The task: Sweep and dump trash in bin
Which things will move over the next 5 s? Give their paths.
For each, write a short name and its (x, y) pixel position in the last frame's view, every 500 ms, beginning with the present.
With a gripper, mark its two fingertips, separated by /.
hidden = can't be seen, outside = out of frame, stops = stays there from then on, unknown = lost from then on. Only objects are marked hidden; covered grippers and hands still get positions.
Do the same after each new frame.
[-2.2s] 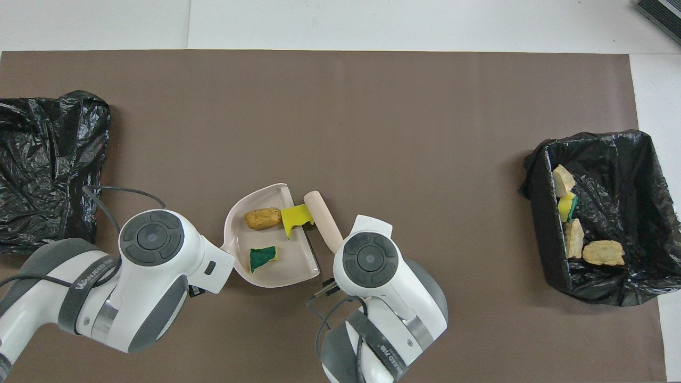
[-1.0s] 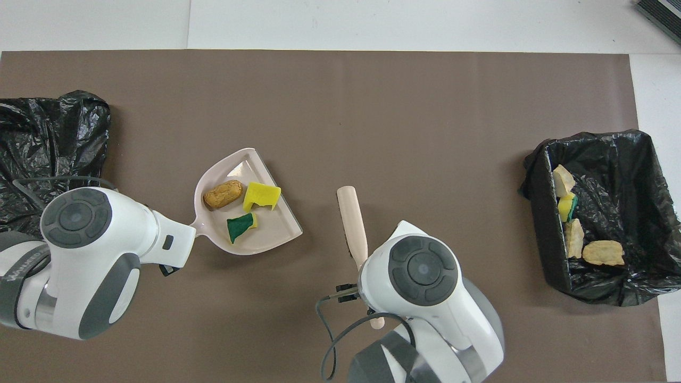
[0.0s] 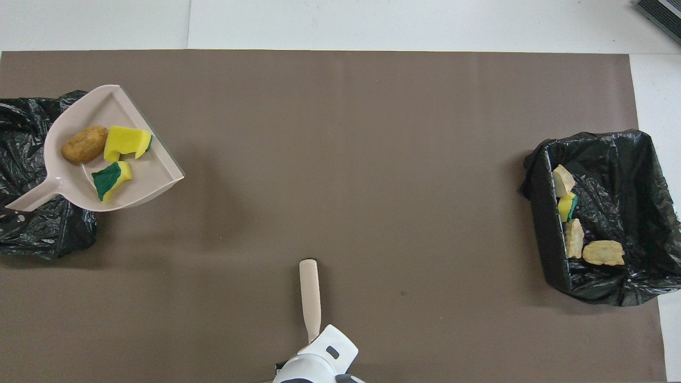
beige dustpan: (103, 152) (17, 135) (0, 163) (0, 181) (0, 186) (0, 184) (0, 175) (0, 161) (0, 145) (20, 133) (63, 119)
brown potato: (84, 145) (1, 125) hidden hidden (32, 165) (33, 163) (36, 160) (38, 158) (38, 157) hidden (38, 157)
notched yellow sponge piece: (127, 143) (30, 128) (4, 162) (2, 182) (17, 192) (26, 198) stops
green and yellow sponge piece: (111, 180) (18, 165) hidden hidden (0, 200) hidden hidden (38, 177) (53, 179) hidden (53, 179)
robot's left gripper: (27, 216)/(18, 202) outside outside outside outside outside outside outside outside outside outside
robot's right gripper: (323, 359)/(311, 360) (354, 332)/(316, 336) (424, 277)/(374, 291) (519, 219)/(469, 236) (582, 191)/(529, 205) (615, 177)/(560, 185) (670, 190)/(612, 191) outside/(628, 199) stops

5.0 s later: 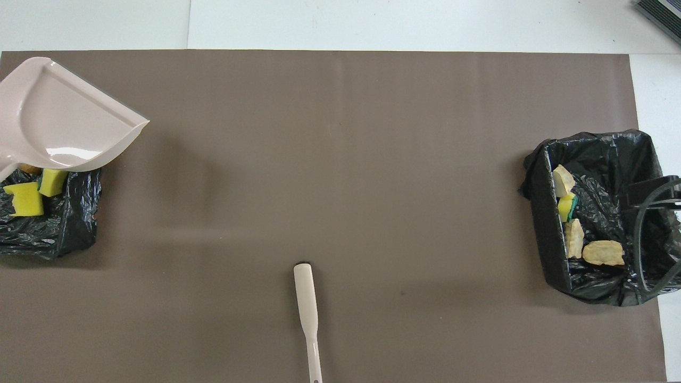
beige dustpan: (60, 119) (174, 120) (261, 126) (313, 145) (330, 159) stops
robot's left gripper: outside (140, 191)/(123, 186) (269, 194)/(254, 192) (308, 205)/(294, 202) (325, 221)/(313, 219) (326, 213)/(293, 210) (261, 183)/(217, 186) (158, 192)/(108, 192) (91, 194)/(33, 195) (74, 200)/(13, 201) (65, 196)/(3, 198)

